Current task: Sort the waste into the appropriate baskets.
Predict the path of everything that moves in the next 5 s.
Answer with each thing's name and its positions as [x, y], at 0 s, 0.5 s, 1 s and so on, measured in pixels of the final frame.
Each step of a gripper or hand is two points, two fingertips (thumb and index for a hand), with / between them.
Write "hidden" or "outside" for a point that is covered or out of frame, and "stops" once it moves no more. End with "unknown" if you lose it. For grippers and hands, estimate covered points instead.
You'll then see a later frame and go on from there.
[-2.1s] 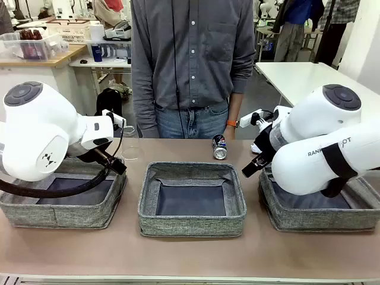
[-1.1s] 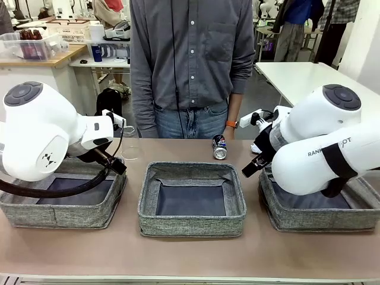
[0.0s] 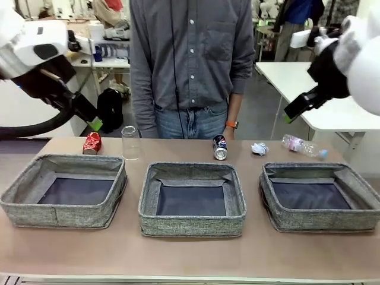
hand on the right: [223, 146]/[226, 153] [223, 146]/[226, 153] [224, 144]/[227, 150] [225, 141]/[229, 147] [235, 125]/[240, 131] [237, 119]/[254, 131] stops
robot's left gripper: [96, 127]/[73, 116] [101, 140]/[81, 135] [70, 99]/[80, 124] [66, 84]/[77, 117] [61, 82]/[74, 116] stops
robot's right gripper: [312, 107]/[285, 119] [302, 126]/[277, 129] [302, 117]/[299, 90] [302, 113]/[306, 78] [305, 113]/[310, 77] [305, 113]/[310, 77] [306, 113]/[310, 77] [305, 116]/[307, 82] [301, 134]/[277, 124] [303, 132]/[278, 124] [296, 129]/[273, 121]

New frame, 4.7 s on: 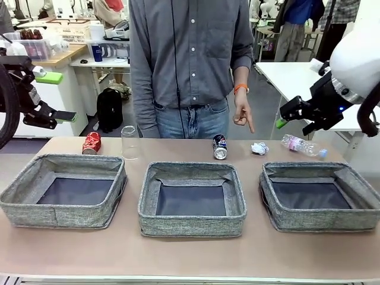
crumpled white paper: [259, 148] [259, 148] [259, 148] [259, 148] [259, 148] [262, 149] [264, 150] [267, 150] [272, 141] [291, 130] [311, 129]
hand on the right: [236, 121]/[253, 133] [236, 121]/[253, 133] [236, 121]/[252, 133] [236, 121]/[252, 132] [235, 121]/[251, 133] [235, 121]/[251, 133] [235, 121]/[251, 133] [235, 121]/[251, 133] [229, 129]/[237, 137] [219, 138]/[222, 144] [214, 143]/[217, 149]
robot's right gripper: [302, 132]/[277, 124] [288, 132]/[266, 126] [275, 139]/[256, 136] [266, 143]/[248, 141] [262, 146]/[248, 145] [263, 146]/[252, 145] [258, 147]/[256, 147] [260, 148]/[258, 148] [265, 136]/[263, 136] [281, 133]/[280, 132] [307, 132]/[305, 132]

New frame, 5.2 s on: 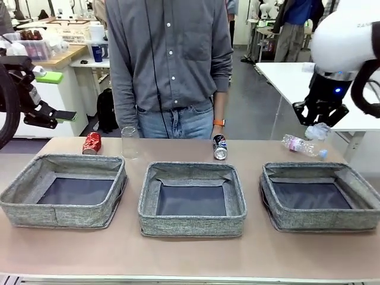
crumpled white paper: [318, 132] [310, 125] [259, 79] [222, 43] [213, 33] [213, 32] [213, 32] [213, 32] [213, 32] [213, 32] [184, 48]
hand on the left: outside outside outside outside outside outside outside [167, 130]/[166, 137] [149, 120]/[136, 130] [123, 121]/[99, 133] [118, 122]/[91, 134]
hand on the right: [213, 144]/[216, 150] [213, 144]/[216, 151] [216, 146]/[219, 152] [220, 148]/[223, 155] [222, 150]/[225, 156] stops
robot's right gripper: [308, 134]/[305, 134] [301, 132]/[298, 132] [256, 83]/[252, 83] [211, 56]/[208, 56] [208, 48]/[205, 48] stops

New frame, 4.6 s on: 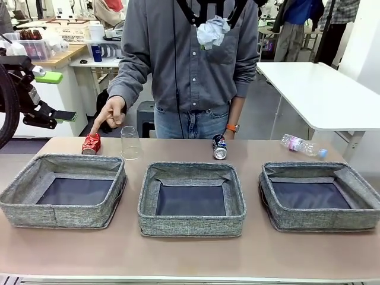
crumpled white paper: [213, 32] [177, 51] [142, 71] [95, 99] [64, 121] [61, 130] [57, 140] [56, 198] [49, 195] stops
hand on the left: [118, 122]/[91, 135] [118, 122]/[91, 134] [117, 122]/[91, 134] [116, 121]/[91, 133] [115, 120]/[90, 133] [114, 120]/[88, 133] [114, 121]/[88, 133] [115, 122]/[88, 135] [124, 116]/[99, 129] [143, 118]/[125, 125] outside
hand on the right: [223, 148]/[226, 155] [223, 148]/[226, 155] [223, 148]/[226, 154] [223, 148]/[226, 154] [223, 148]/[226, 154] outside outside outside outside [214, 146]/[216, 152] outside
robot's left gripper: [62, 81]/[75, 115] [61, 86]/[74, 119] [14, 121]/[19, 149] outside outside outside outside outside outside outside outside
robot's right gripper: [209, 49]/[205, 48] [205, 52]/[201, 51] [148, 75]/[145, 75] [87, 105]/[84, 105] [62, 119]/[59, 120] [38, 141]/[35, 142] [47, 137]/[29, 146] [55, 132]/[28, 146] [63, 127]/[34, 141] [103, 113]/[74, 122] [180, 148]/[154, 161]

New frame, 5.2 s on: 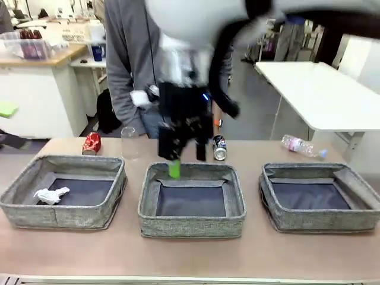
hand on the left: outside outside outside outside outside outside outside outside [160, 117]/[151, 123] [157, 109]/[139, 120] [157, 112]/[138, 123]
robot's left gripper: [17, 113]/[30, 143] [53, 113]/[62, 143] [69, 107]/[79, 140] [87, 102]/[99, 135] [88, 107]/[101, 139] [87, 111]/[100, 143] stops
robot's right gripper: [205, 165]/[178, 180] [225, 185]/[196, 199] [225, 170]/[197, 169] [253, 171]/[241, 149] [274, 140]/[283, 112] [273, 138]/[282, 110] stops

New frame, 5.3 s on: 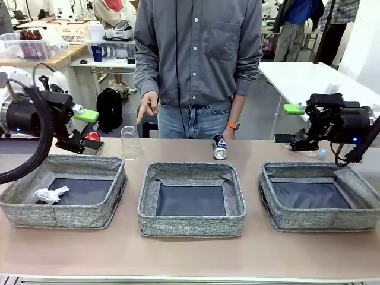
robot's left gripper: [96, 119]/[102, 145] [104, 105]/[107, 114] [106, 106]/[109, 115] [109, 110]/[102, 102] [114, 119]/[103, 109] [114, 123]/[105, 112] [116, 135]/[112, 122] [121, 143]/[119, 130] [129, 148]/[127, 136] [134, 149]/[133, 139] [137, 147]/[136, 142]

